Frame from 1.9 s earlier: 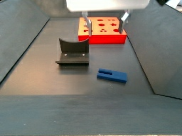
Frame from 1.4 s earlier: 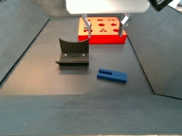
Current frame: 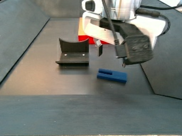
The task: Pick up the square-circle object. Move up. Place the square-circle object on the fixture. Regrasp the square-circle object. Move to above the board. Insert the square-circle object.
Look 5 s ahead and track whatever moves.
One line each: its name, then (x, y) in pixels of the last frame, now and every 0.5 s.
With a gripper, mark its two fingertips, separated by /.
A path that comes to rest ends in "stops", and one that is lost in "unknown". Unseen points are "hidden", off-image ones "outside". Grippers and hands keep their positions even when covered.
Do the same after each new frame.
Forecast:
blue two-pronged square-circle object: (112, 76) (112, 76) (112, 76) (112, 76) (112, 76) (112, 76) (112, 76) (113, 76) (113, 76) (114, 70) (115, 63)
gripper: (101, 56)/(123, 65) (100, 54)/(118, 66) (98, 56)/(111, 70) (101, 59)/(109, 74) (107, 64)/(113, 81) (109, 67)/(115, 83) (114, 71)/(118, 81) (115, 72)/(118, 80) (116, 72)/(120, 80) (117, 67)/(121, 74) (118, 60)/(122, 68)

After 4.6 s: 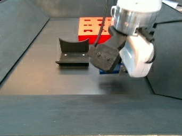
blue two-pronged square-circle object: (114, 68) (116, 62) (117, 53) (120, 41) (115, 28) (101, 16) (87, 11) (79, 12) (72, 15) (72, 17) (74, 18)
gripper: (118, 65)/(121, 73) (119, 59)/(122, 66) (120, 50)/(124, 58) (123, 39)/(128, 47) (122, 26)/(127, 33) (101, 13)/(108, 18) (87, 9)/(96, 13) (76, 10)/(86, 13) (67, 12)/(78, 15) (67, 12)/(78, 13) (68, 13)/(79, 13)

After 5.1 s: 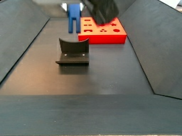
blue two-pronged square-circle object: (74, 18) (74, 28) (74, 39) (73, 49) stops
gripper: (68, 14)/(79, 14) (69, 32)/(79, 32) (69, 46)/(78, 46) (62, 39)/(82, 40) (58, 25)/(81, 25) (59, 6)/(82, 6) (59, 4)/(83, 3) (60, 6)/(83, 4) (59, 6)/(84, 4) (60, 5)/(85, 3) (59, 4)/(85, 2)

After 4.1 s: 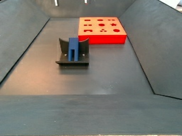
blue two-pronged square-circle object: (73, 49) (73, 49) (73, 49) (73, 49) (73, 49) (73, 49) (76, 47) (80, 38) (85, 19) (89, 1) (93, 0)
gripper: (59, 6)/(84, 4) (60, 5)/(85, 3) (59, 4)/(85, 2) (61, 15)/(86, 12) (63, 31)/(86, 30) (65, 43)/(86, 42) (71, 48)/(80, 47) (75, 37)/(85, 37) (80, 19)/(91, 19) outside outside

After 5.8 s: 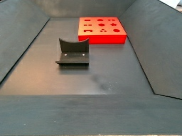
blue two-pronged square-circle object: hidden hidden hidden hidden (107, 4) (111, 8) (114, 10) stops
gripper: outside outside outside outside (104, 2)/(111, 1) (109, 9)/(115, 9) (110, 9)/(117, 9) (108, 9)/(115, 9) stops

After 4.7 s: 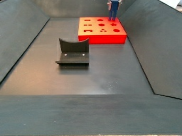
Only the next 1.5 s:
blue two-pronged square-circle object: (114, 10) (113, 11) (114, 13) (115, 15)
gripper: (110, 9)/(116, 9) (109, 9)/(115, 9) (110, 13)/(116, 12) (111, 15)/(117, 14)

